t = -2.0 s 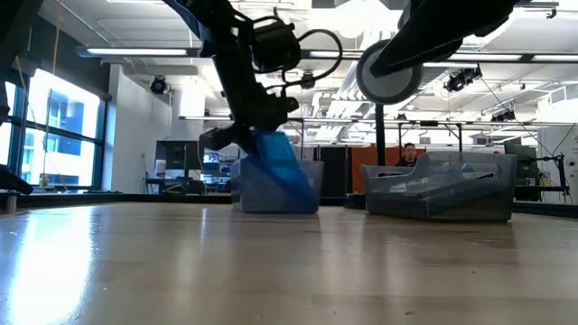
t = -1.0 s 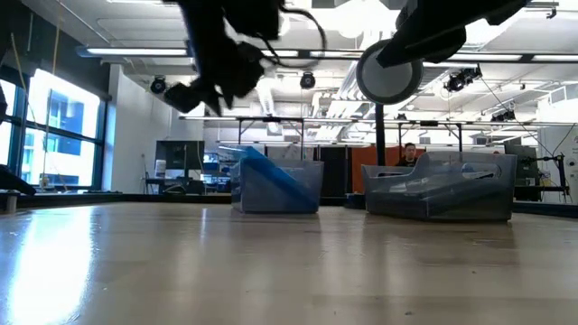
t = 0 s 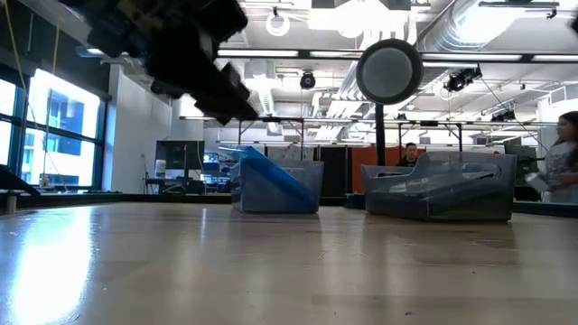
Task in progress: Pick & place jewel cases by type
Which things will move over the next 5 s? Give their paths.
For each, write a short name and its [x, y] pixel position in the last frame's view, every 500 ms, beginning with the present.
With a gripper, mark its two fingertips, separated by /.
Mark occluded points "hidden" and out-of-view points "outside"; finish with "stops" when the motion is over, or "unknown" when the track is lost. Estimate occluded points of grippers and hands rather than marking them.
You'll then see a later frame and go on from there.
translucent blue jewel case: hidden hidden hidden hidden [470, 237] [476, 239] [482, 240] [461, 236] [402, 221] [424, 262] [429, 258]
left gripper: [253, 119]/[257, 116] [253, 136]/[259, 130] [256, 149]/[263, 139] [262, 160]/[269, 145] [268, 172]/[275, 150] [310, 198]/[321, 177] [351, 224]/[367, 205] [350, 229]/[369, 210] [332, 222]/[356, 204] [327, 224]/[352, 213] [338, 218]/[361, 205]
right gripper: outside outside outside outside [511, 157]/[547, 154] [524, 189]/[549, 188] [537, 221]/[551, 222] [548, 226]/[556, 226] [576, 218]/[576, 217] [576, 242]/[576, 242] outside

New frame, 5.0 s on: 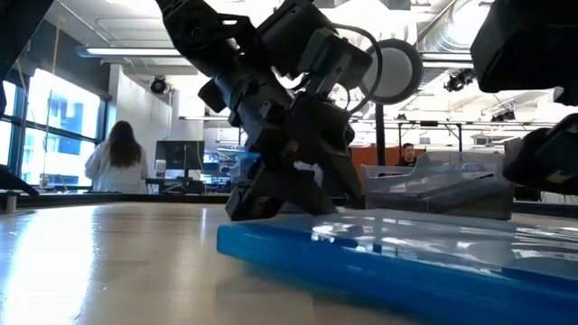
translucent blue jewel case: [429, 258] [426, 260] [420, 269] [402, 278] [408, 276] [385, 278] [362, 280] [339, 282] [346, 281] [372, 276] [396, 264]
left gripper: [338, 218]/[361, 205] [332, 219]/[356, 197] [323, 227]/[349, 204] [237, 246]/[266, 215] [266, 246]/[304, 209] [248, 248]/[287, 217] [230, 250]/[269, 226] [212, 252]/[252, 235] [220, 251]/[258, 234] [251, 246]/[280, 232] [288, 232]/[309, 221]
right gripper: outside outside outside [574, 246]/[576, 247] [574, 246]/[576, 247] [570, 247]/[576, 249] [566, 249]/[576, 251] [562, 250]/[576, 253] [562, 250]/[575, 253] [571, 249]/[576, 252] [576, 249]/[576, 252]

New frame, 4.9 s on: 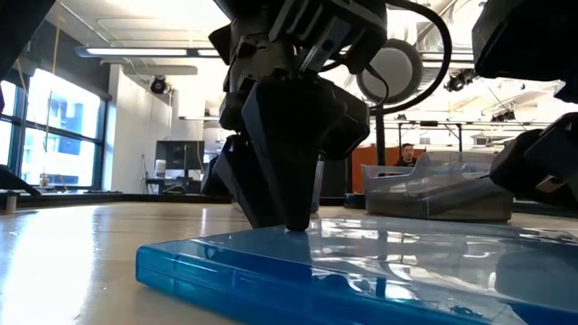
translucent blue jewel case: hidden hidden hidden [272, 177] [272, 177] [272, 177] [272, 177] [272, 177] [268, 176] [256, 171] [266, 173]
translucent blue jewel case: [393, 273] [406, 230] [420, 187] [433, 144] [419, 174] [405, 186] [349, 137] [284, 74] [260, 121] [268, 153] [279, 157]
left gripper: [275, 242]/[297, 230] [336, 194]/[359, 182] [396, 147]/[420, 134] [456, 99]/[481, 86] [433, 121]/[452, 113] [410, 141]/[424, 138] [355, 108]/[361, 109] [291, 62]/[288, 66] [264, 110]/[260, 114] [274, 135]/[270, 140] [289, 129]/[277, 139]
right gripper: [576, 248]/[576, 251] [576, 252]/[576, 254] [576, 256]/[576, 257] [576, 260]/[576, 260] [548, 247]/[561, 254] [516, 129]/[526, 134] outside outside outside outside outside

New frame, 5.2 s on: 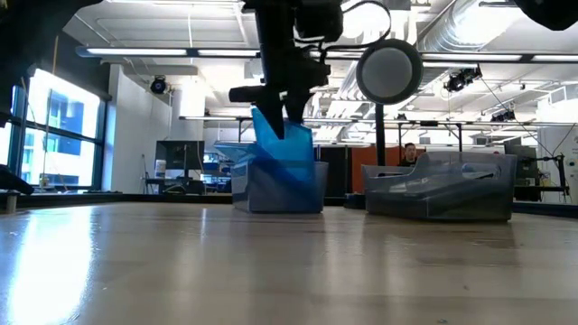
translucent blue jewel case: [284, 159] [280, 167] [278, 172] stops
left gripper: [296, 125]/[281, 139] [256, 104]/[244, 108] [218, 88]/[210, 85] [187, 89]/[183, 82] [155, 90]/[156, 80] [133, 93]/[137, 80] [135, 102]/[137, 90] [130, 88]/[133, 82] stops
right gripper: outside outside outside outside outside [490, 1]/[497, 0] [473, 4]/[478, 0] [464, 10]/[470, 6] stops

